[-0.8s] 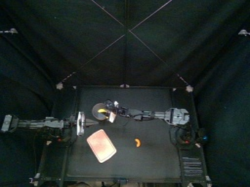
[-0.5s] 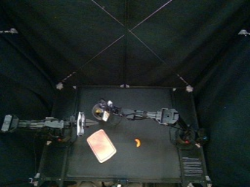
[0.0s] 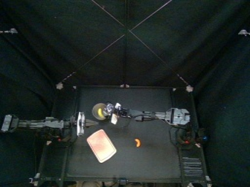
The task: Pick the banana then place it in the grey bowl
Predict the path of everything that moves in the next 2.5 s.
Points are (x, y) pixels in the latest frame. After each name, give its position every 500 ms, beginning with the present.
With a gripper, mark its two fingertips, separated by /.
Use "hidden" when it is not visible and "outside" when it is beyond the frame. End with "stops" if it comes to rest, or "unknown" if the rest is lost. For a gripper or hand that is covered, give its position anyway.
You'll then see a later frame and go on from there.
right gripper: (104, 109)/(102, 116) (120, 124)/(121, 131) (136, 122)/(136, 130) (137, 122)/(137, 130) (138, 122)/(138, 130) (139, 122)/(139, 130)

